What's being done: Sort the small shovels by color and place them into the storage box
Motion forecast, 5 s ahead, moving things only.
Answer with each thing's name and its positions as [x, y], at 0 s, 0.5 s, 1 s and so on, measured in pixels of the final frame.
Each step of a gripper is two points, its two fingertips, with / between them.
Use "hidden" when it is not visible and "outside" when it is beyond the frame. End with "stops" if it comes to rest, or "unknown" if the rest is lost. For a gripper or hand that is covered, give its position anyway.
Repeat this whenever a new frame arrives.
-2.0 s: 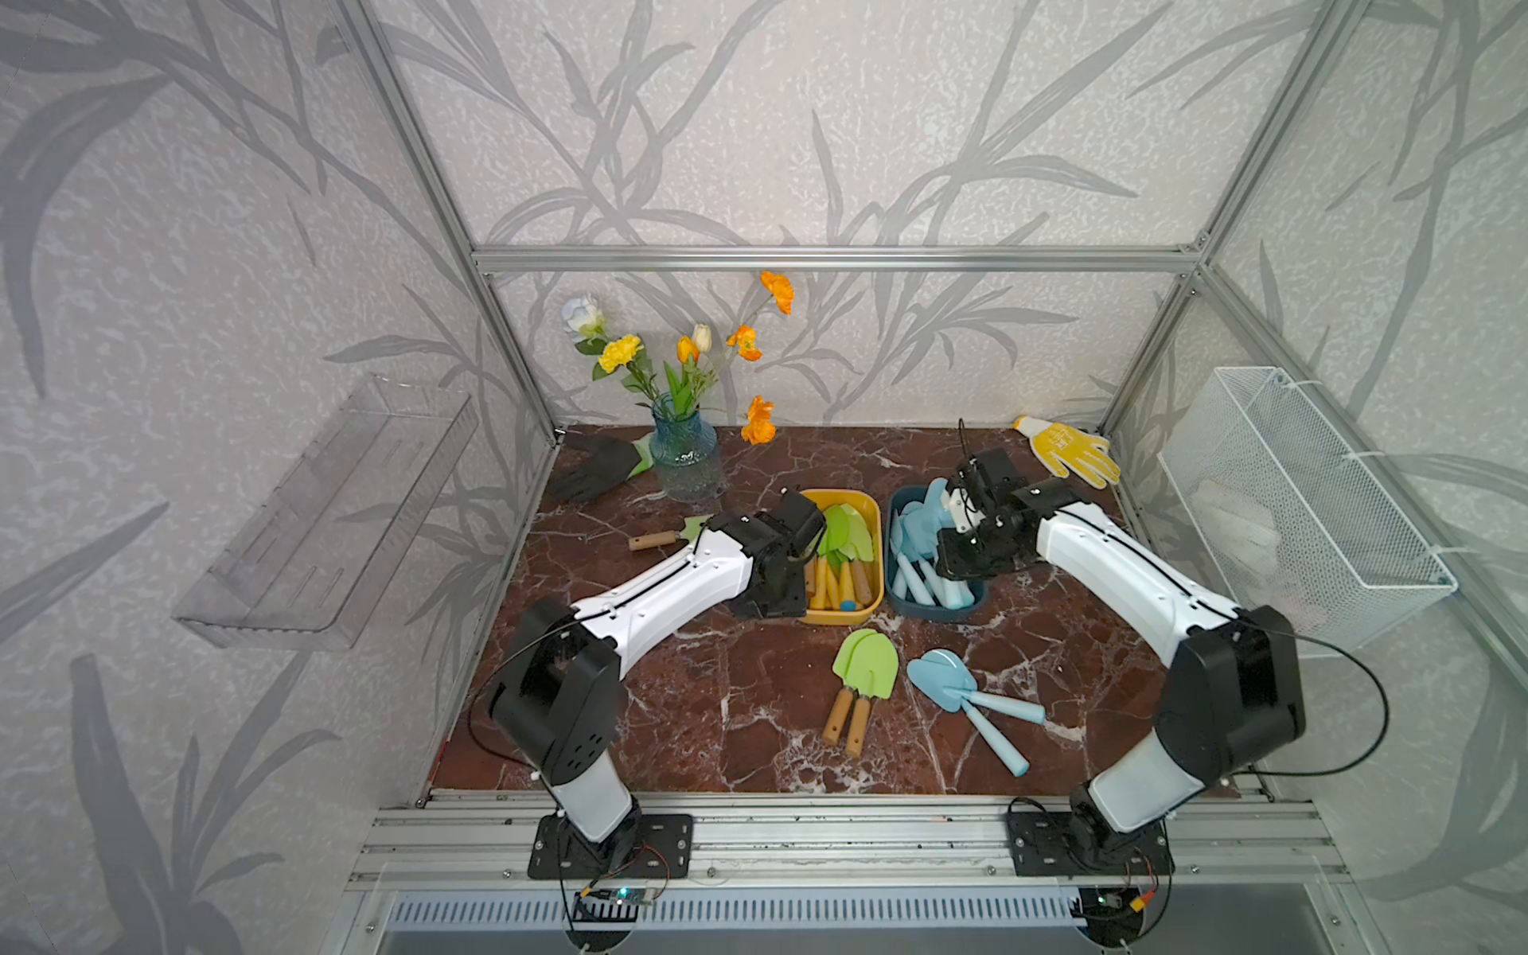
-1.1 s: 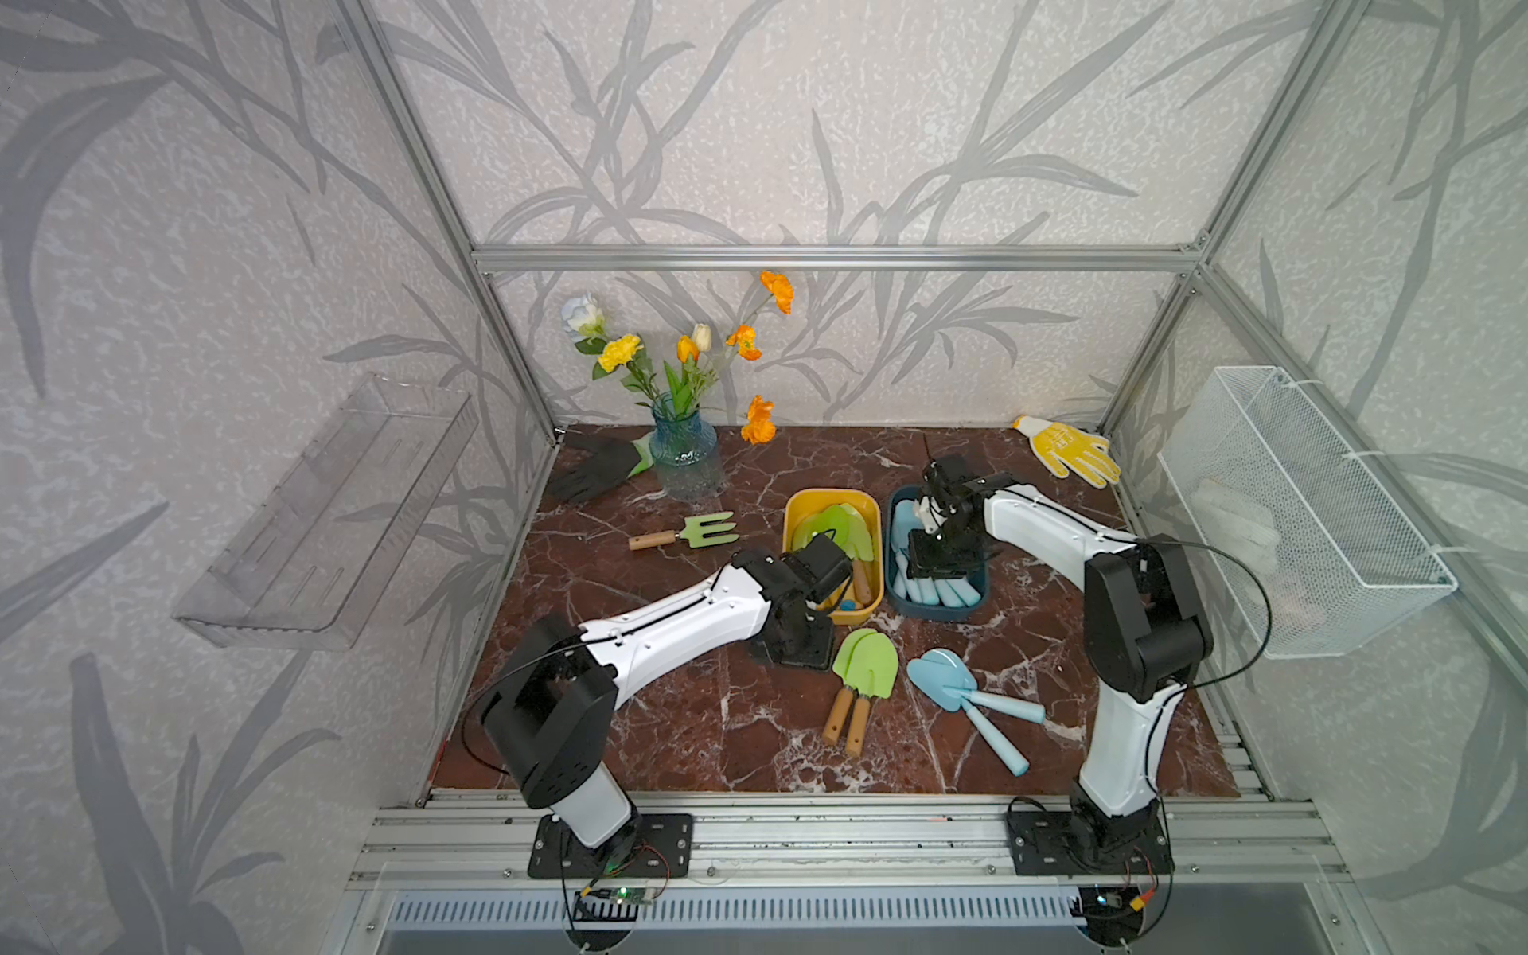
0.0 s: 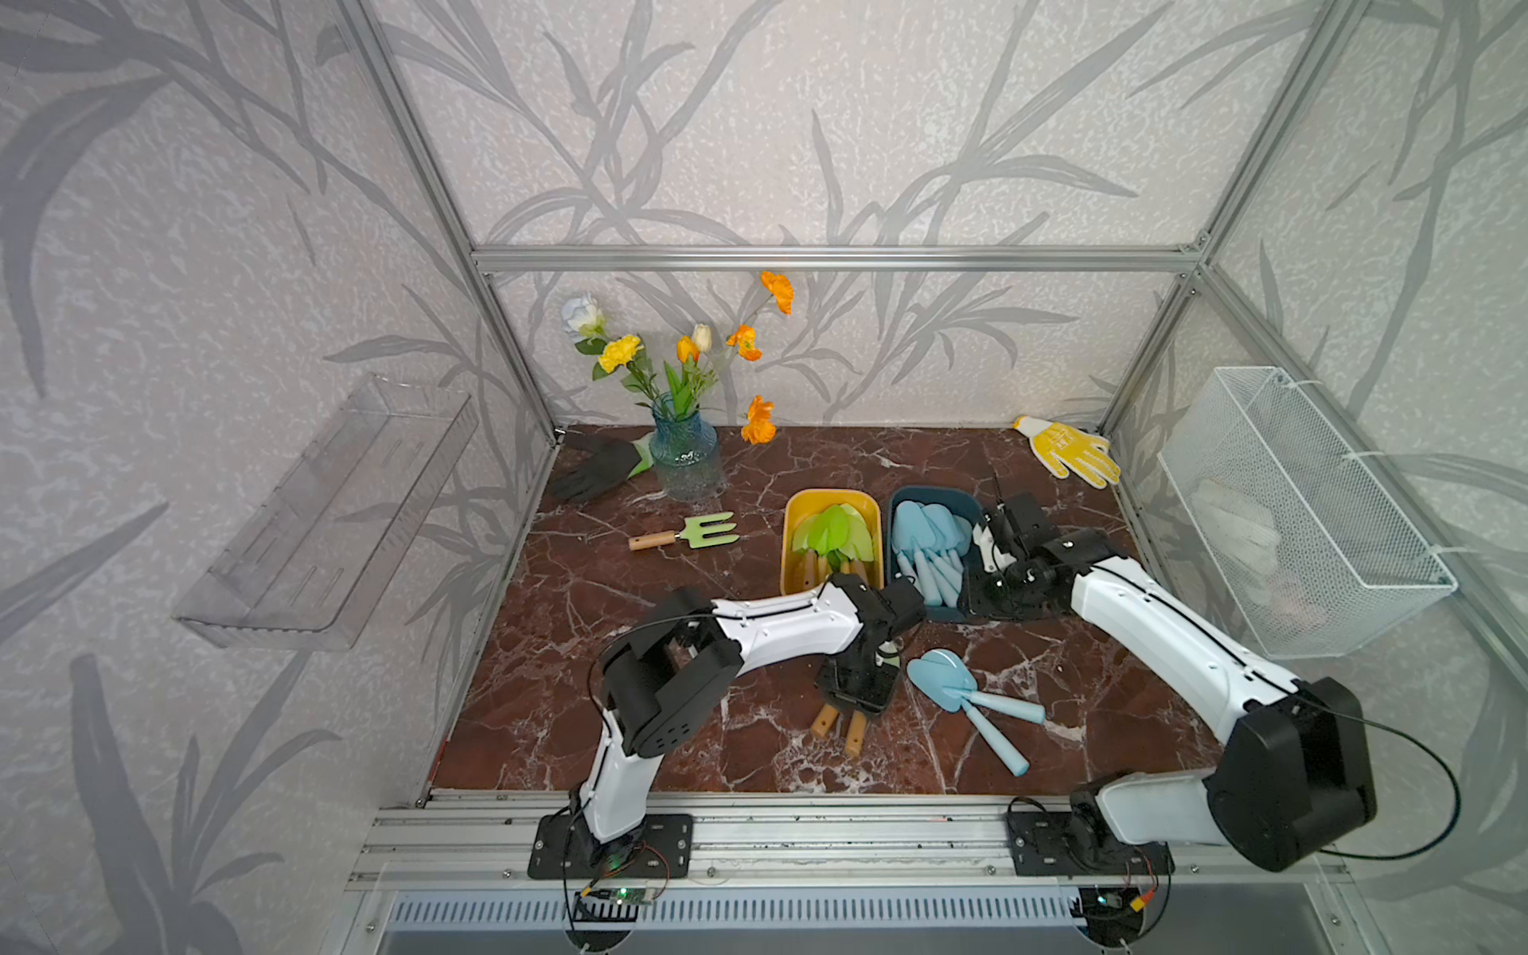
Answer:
green shovel with wooden handle: [869, 690] [869, 692] [881, 631] [857, 538] [843, 549] stops
robot's left gripper: [850, 712]/[875, 721] [853, 722]/[863, 726] [865, 672]/[875, 677] [839, 542]/[849, 542] [822, 579]/[842, 578] [822, 550]/[849, 547] [806, 578]/[834, 572] stops
robot's right gripper: [959, 605]/[983, 607] [958, 603]/[983, 606] [958, 603]/[982, 606] [959, 587]/[984, 591] [971, 602]/[996, 606] [970, 630]/[997, 635] [974, 705]/[1003, 712] [994, 669]/[1022, 678] [985, 706]/[1012, 717] [968, 732]/[995, 740] [978, 735]/[992, 739]

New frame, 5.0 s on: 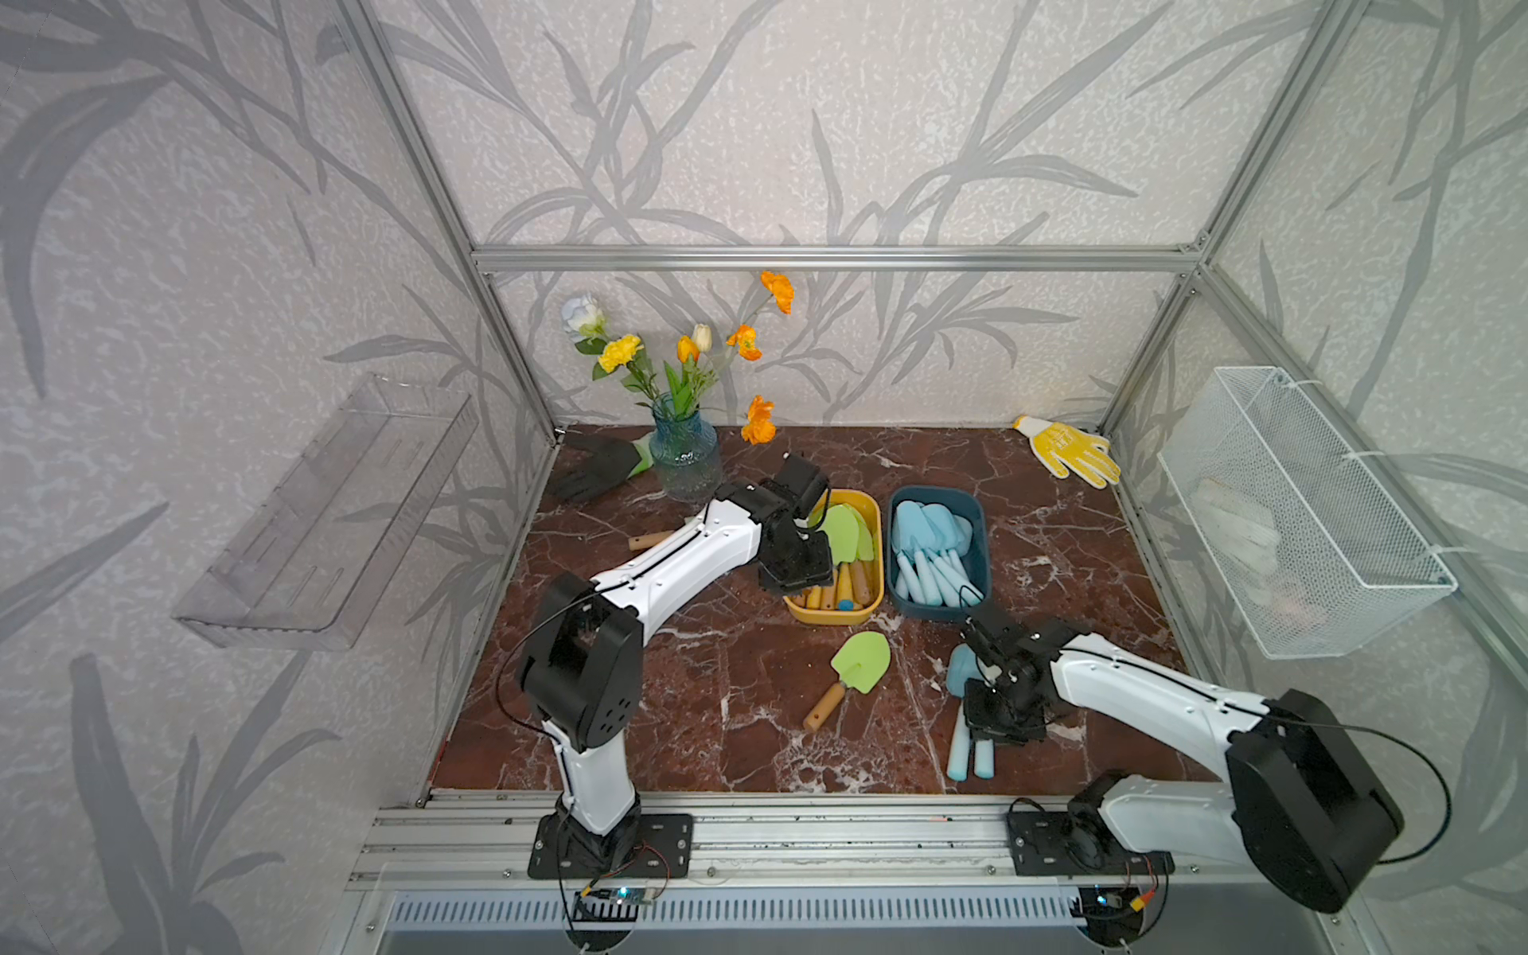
green shovel with wooden handle: [850, 676] [850, 676] [850, 676] [850, 676] [850, 676] [853, 676] [870, 640] [849, 528] [845, 547] stops
light blue shovel: [981, 704] [995, 612] [931, 554] [917, 541] stops
robot's left gripper: [803, 589]/[831, 582] [802, 617]/[833, 615] [807, 658]/[839, 668] [809, 671]/[842, 683] [810, 680]/[844, 694] [822, 720]/[826, 721] [832, 686]/[843, 692] [836, 561]/[847, 562] [830, 575]/[848, 576] [822, 576]/[852, 575] [818, 589]/[848, 585]
robot's right gripper: [975, 736]/[989, 739] [990, 639]/[1005, 644] [905, 564]/[918, 566] [909, 570]/[921, 573] [925, 565]/[948, 571] [953, 591]/[977, 597] [955, 590]/[979, 598] [962, 589]/[986, 597] [973, 612]/[998, 620] [964, 683]/[992, 692] [958, 731]/[974, 735]

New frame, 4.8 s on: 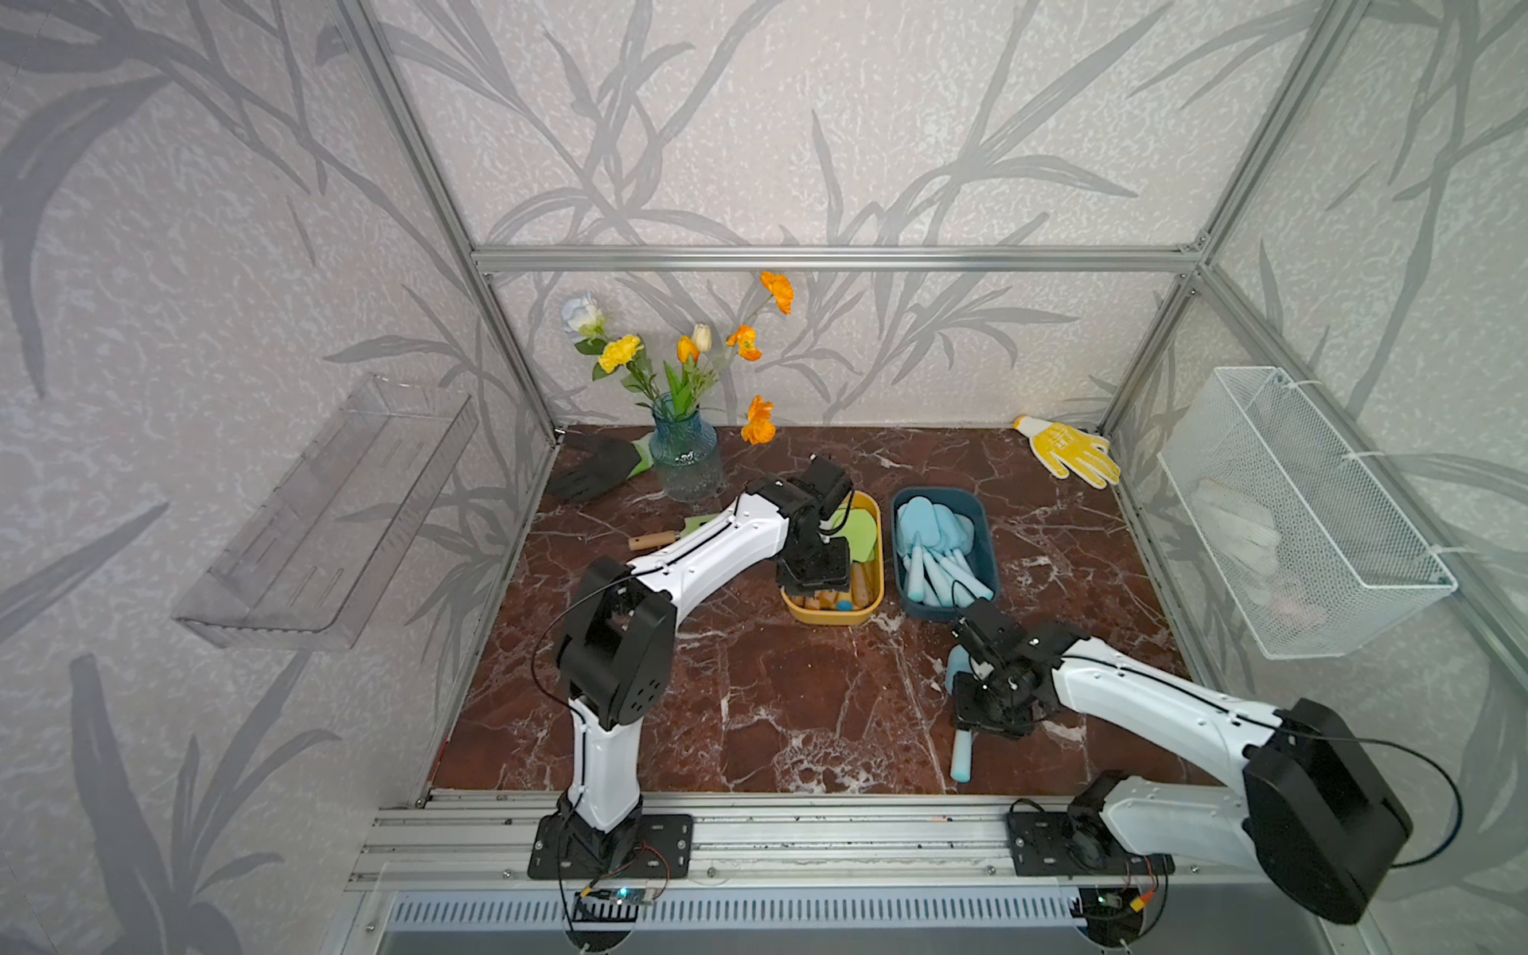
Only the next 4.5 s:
light blue shovel: [967, 702] [988, 719] [1022, 642] [971, 554] [942, 546] [934, 552] stops
robot's left gripper: [816, 591]/[846, 587] [821, 585]/[851, 582] [819, 578]/[849, 575] [771, 581]/[800, 575] [727, 589]/[758, 582] [699, 581]/[732, 573] [571, 593]/[635, 577] [567, 583]/[625, 564] [594, 571]/[651, 558] [596, 565]/[654, 553]
robot's right gripper: [953, 723]/[981, 729] [983, 738]/[994, 741] [1011, 655]/[1023, 659] [965, 564]/[976, 567] [929, 560]/[938, 562] [944, 552]/[972, 557] [1037, 591]/[1103, 603] [1005, 566]/[1066, 568] [994, 555]/[1053, 554] [993, 554]/[1051, 553]

